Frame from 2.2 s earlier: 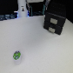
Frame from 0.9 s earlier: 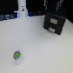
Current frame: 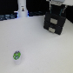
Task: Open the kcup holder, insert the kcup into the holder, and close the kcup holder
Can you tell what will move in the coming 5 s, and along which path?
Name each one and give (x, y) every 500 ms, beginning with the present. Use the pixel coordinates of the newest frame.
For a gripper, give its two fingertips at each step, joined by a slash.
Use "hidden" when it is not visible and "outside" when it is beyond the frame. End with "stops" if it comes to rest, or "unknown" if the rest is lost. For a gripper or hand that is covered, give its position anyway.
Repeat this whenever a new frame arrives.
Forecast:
black K-cup holder drawer with silver handle: (55, 18) (55, 18) (55, 18) (55, 18) (55, 18) (55, 19) (55, 21) (54, 23) (53, 26) (53, 28) (53, 27)
robot gripper: (51, 13)/(60, 16) (51, 16)/(60, 18) (50, 19)/(59, 22) (49, 21)/(58, 24) (50, 22)/(58, 24) (50, 23)/(57, 25) (49, 25)/(57, 28) (48, 29)/(56, 32) (46, 33)/(55, 37) (44, 36)/(54, 41) (42, 36)/(54, 43)

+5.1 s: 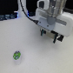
white K-cup with green lid: (17, 58) (17, 58) (17, 58) (17, 58) (17, 58) (17, 58) (17, 58) (17, 58) (17, 58) (18, 53) (22, 45)
robot gripper: (42, 36)/(54, 43) (35, 38)/(45, 48) (26, 39)/(33, 53) (19, 43)/(22, 59) (15, 47)/(15, 64) (15, 52)/(15, 68) (16, 53)/(14, 69) (16, 55)/(15, 67) (16, 56)/(15, 63) (17, 51)/(16, 59) (21, 42)/(21, 50)

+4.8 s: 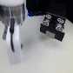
white K-cup with green lid: (19, 51) (26, 36) (37, 23) (45, 16) (53, 13) (54, 14) (56, 14) (56, 15) (54, 19) (54, 21) (55, 18)
robot gripper: (18, 48)/(17, 56) (26, 33)/(27, 41) (34, 20)/(39, 26) (42, 12)/(49, 17) (49, 11)/(57, 13) (51, 11)/(58, 14) (52, 12)/(59, 15) (53, 14)/(60, 16) (51, 17)/(58, 19) (51, 19)/(58, 21) (52, 16)/(58, 18)

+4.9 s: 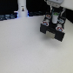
white K-cup with green lid: (55, 18) (54, 17) (54, 20) (54, 22) (53, 23) (53, 23) (53, 24) (53, 24) (53, 24) hidden hidden
robot gripper: (52, 16)/(59, 18) (51, 15)/(58, 17) (50, 18)/(57, 20) (50, 20)/(57, 22) (50, 21)/(58, 23) (50, 19)/(60, 22) (49, 17)/(62, 20) (46, 20)/(60, 24) (44, 28)/(58, 33) (45, 31)/(58, 35) (46, 34)/(58, 36)

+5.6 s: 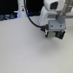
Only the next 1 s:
black K-cup holder drawer with silver handle: (53, 26) (54, 23) (55, 21)
robot gripper: (47, 37)/(58, 37) (50, 33)/(60, 32) (53, 30)/(62, 29)

